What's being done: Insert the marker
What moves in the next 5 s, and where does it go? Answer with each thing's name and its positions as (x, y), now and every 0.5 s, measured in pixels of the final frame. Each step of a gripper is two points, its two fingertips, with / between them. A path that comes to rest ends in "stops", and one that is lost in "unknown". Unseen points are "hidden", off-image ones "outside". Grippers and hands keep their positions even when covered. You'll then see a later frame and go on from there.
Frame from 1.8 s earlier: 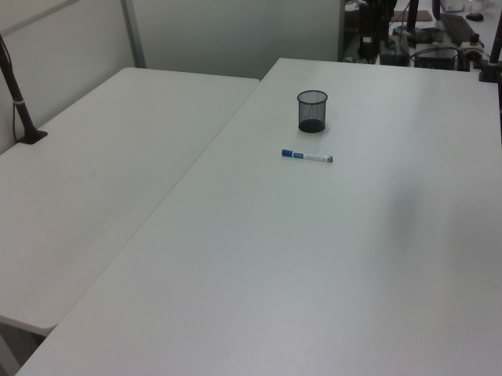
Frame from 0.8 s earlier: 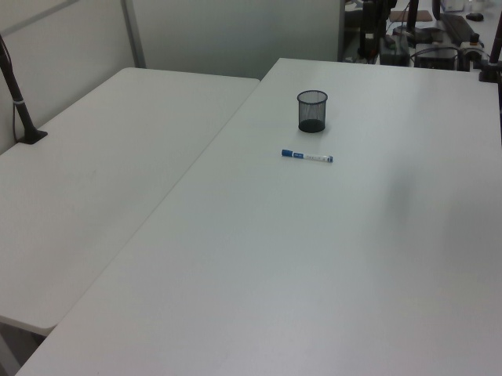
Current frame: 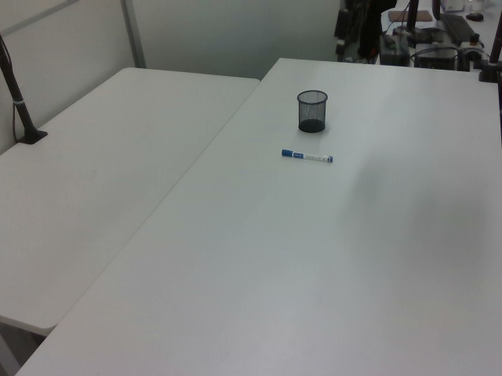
gripper: (352, 43)/(340, 54) (328, 81)/(318, 94) (309, 109)/(301, 121) (302, 128)/(295, 140) (297, 139)/(291, 150) (294, 146)/(289, 156) (291, 150)/(287, 158) stops

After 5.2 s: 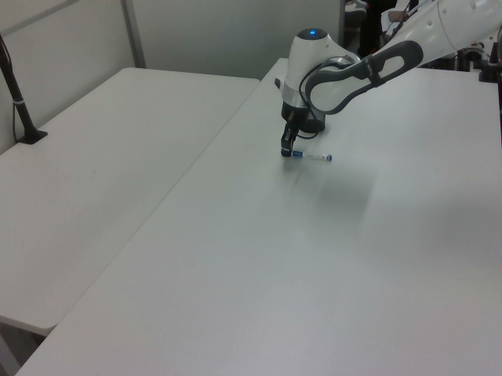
blue and white marker: (307, 155) (301, 129) (292, 76) (287, 48) (302, 54) (312, 64) (311, 78) (312, 105) stops
gripper: (288, 152)/(286, 155) (281, 125)/(280, 128) (274, 65)/(271, 67) (276, 30)/(272, 32) (295, 33)/(291, 35) (305, 48)/(301, 49) (303, 60)/(299, 61) (311, 58)/(295, 64) (306, 71)/(289, 76) (310, 93)/(290, 98) (355, 79)/(334, 90)

